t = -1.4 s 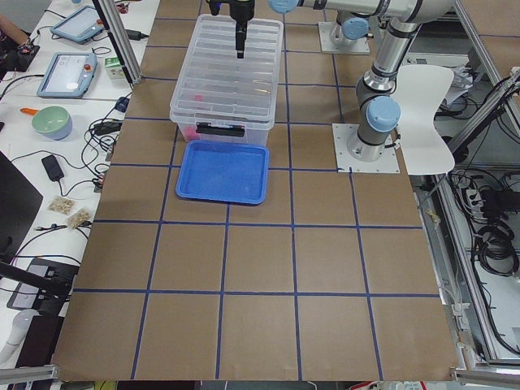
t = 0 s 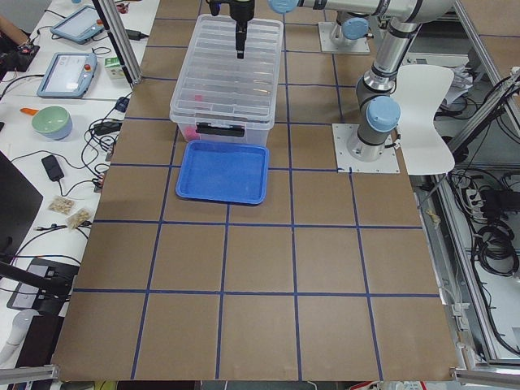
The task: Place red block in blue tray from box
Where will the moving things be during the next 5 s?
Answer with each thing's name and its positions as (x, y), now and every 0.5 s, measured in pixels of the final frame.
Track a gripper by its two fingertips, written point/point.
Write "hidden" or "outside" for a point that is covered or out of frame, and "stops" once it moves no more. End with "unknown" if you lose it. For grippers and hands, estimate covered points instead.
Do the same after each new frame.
clear plastic box lid: (230, 67) (230, 67) (230, 67) (230, 65) (231, 61) (232, 55) (233, 50) (234, 45) (235, 41) (235, 36) (236, 35)
robot's right gripper: outside (245, 11)/(246, 1) (242, 21)/(243, 10) (243, 20)/(243, 8) (242, 17)/(242, 5) (242, 14)/(242, 2) (242, 8)/outside (242, 4)/outside (243, 1)/outside outside outside

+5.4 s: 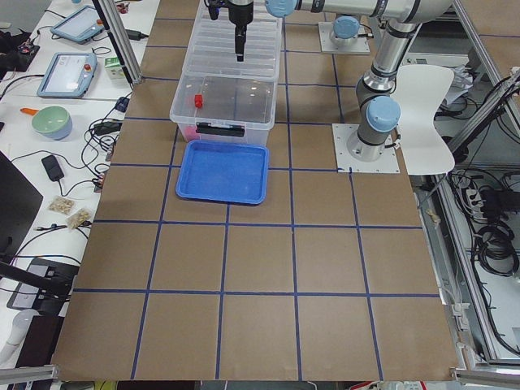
robot's left gripper: (240, 62)/(242, 46) (234, 73)/(236, 57) (232, 89)/(234, 74) (232, 103)/(232, 87) (238, 112)/(236, 96) (240, 117)/(238, 101) (241, 122)/(239, 107) (243, 127)/(241, 111) (244, 131)/(241, 116) (243, 132)/(241, 122) (241, 127)/(240, 121)

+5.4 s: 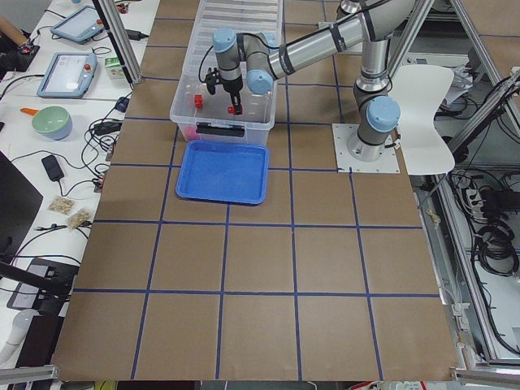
clear plastic box lid: (236, 35) (236, 35) (236, 35) (236, 35) (236, 35) (236, 35) (236, 35) (235, 40) (234, 48) (232, 56) (231, 63)
red block: (234, 110) (230, 118) (225, 126) (221, 139) (217, 165) (218, 169) (218, 173) stops
robot's left gripper: (239, 115)/(238, 109) (235, 96)/(234, 90) (227, 113)/(228, 107) (220, 148)/(222, 141) (218, 172)/(220, 165) (221, 180)/(223, 172) (220, 178)/(224, 162) (221, 157)/(226, 139) (224, 121)/(228, 105) (231, 89)/(233, 74) (239, 69)/(241, 54)
robot's right gripper: outside outside outside outside outside outside outside outside (245, 3)/outside (245, 11)/outside (246, 16)/(246, 4)

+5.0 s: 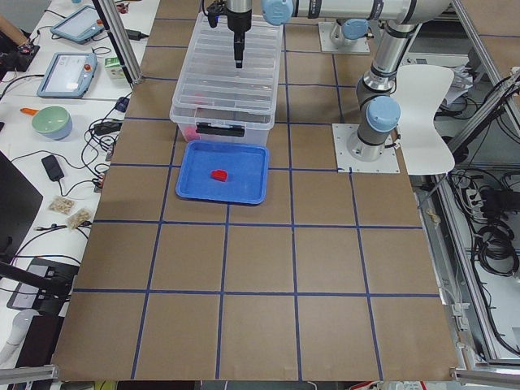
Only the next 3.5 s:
robot's right gripper: (246, 16)/(246, 4) (246, 19)/(247, 7) (243, 15)/(245, 4) outside outside outside stops

